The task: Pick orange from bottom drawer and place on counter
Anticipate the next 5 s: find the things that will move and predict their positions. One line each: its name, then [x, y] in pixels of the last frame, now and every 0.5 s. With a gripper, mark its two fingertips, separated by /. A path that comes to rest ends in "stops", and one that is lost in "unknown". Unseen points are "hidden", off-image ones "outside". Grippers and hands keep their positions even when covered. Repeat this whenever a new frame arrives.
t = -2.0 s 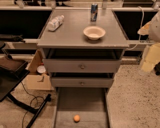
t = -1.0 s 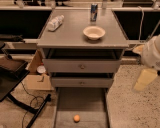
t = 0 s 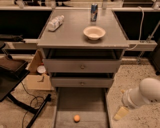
robot gripper with yellow fingers: [115, 119]/[121, 91] [113, 123]/[120, 98] [113, 123]/[118, 99] [106, 125]/[112, 102] [100, 124]/[107, 102] [94, 120]/[101, 100] [88, 116]/[95, 99] [87, 117]/[93, 100] [85, 121]/[91, 104] [82, 123]/[88, 105] [79, 124]/[85, 107]

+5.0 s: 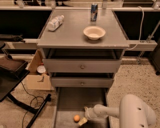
orange: [77, 118] [77, 118] [77, 118] [77, 118] [76, 119] [77, 118] [80, 116] [78, 110] [77, 104] [78, 78] [78, 69]
robot gripper with yellow fingers: [79, 124]/[85, 107] [77, 127]/[82, 110] [75, 126]/[81, 110] [74, 125]/[79, 111] [74, 123]/[76, 115] [74, 122]/[77, 114] [77, 121]/[80, 112] [76, 115]/[78, 107] [74, 110]/[76, 102] [75, 83]/[77, 76] [75, 74]/[77, 67]

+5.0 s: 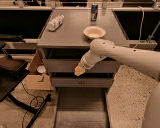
orange: [78, 69] [81, 58] [86, 41] [87, 28] [84, 24] [81, 20] [77, 24] [76, 25] [77, 25] [78, 25] [79, 24]
robot gripper with yellow fingers: [75, 74]/[77, 67] [79, 64]/[80, 56] [83, 47]/[85, 39] [84, 34]/[86, 26] [81, 30]/[83, 22] [77, 25]/[80, 18] [74, 28]/[76, 22] [73, 29]/[76, 23] [72, 30]/[77, 21] [70, 29]/[78, 18] [67, 25]/[75, 14]

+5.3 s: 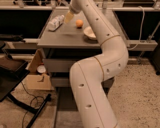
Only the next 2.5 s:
robot gripper with yellow fingers: [65, 23]/[73, 10] outside [68, 5]/[75, 0] [65, 12]/[74, 1] outside outside

